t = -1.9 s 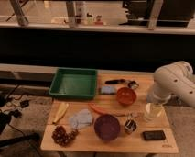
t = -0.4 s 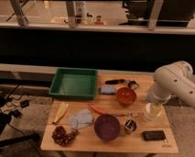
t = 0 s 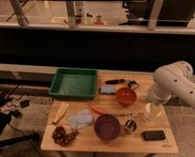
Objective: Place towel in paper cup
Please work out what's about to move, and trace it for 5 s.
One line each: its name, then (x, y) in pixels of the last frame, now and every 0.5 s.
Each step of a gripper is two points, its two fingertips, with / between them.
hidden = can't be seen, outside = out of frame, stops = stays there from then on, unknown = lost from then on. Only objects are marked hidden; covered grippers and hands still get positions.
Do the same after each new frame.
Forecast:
robot's right gripper: (152, 115)/(146, 93) (142, 116)/(135, 93) (123, 119)/(115, 96) (117, 120)/(107, 97) (114, 122)/(104, 100) (94, 124)/(84, 102) (83, 125)/(74, 105) (83, 125)/(74, 106) (81, 128)/(72, 109) (80, 128)/(72, 110) (83, 129)/(75, 110)

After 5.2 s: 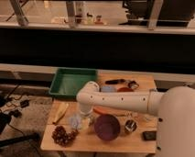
light blue towel: (81, 119) (81, 119) (81, 120) (80, 125) (79, 124) (78, 121) (83, 111) (96, 105) (102, 104) (108, 103) (114, 102)
robot's right gripper: (84, 129)/(76, 111) (85, 130)/(77, 113) (86, 131)/(78, 113) (84, 127)/(79, 118) (82, 123)/(82, 121) (82, 119)/(81, 117) (88, 108)/(87, 106) (102, 104)/(101, 102) (114, 102)/(114, 100) (114, 102)/(113, 100) (120, 102)/(120, 100)

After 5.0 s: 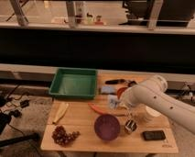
light blue towel: (114, 102) (137, 103) (152, 105) (152, 100) (151, 99) (149, 99) (148, 100) (149, 102) (150, 103) stops
robot's right gripper: (120, 102)/(120, 100) (143, 104)/(143, 102) (158, 108)/(159, 106) (157, 103)/(158, 102) (157, 102)/(158, 100) (154, 102)/(155, 100) (153, 103)/(154, 101) (154, 106)/(155, 104) (155, 107)/(156, 105) (155, 107)/(156, 105) (153, 111)/(159, 100)

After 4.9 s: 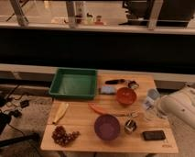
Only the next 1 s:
robot's right gripper: (153, 111)/(158, 101) (151, 115)/(161, 97) (151, 115)/(161, 97)

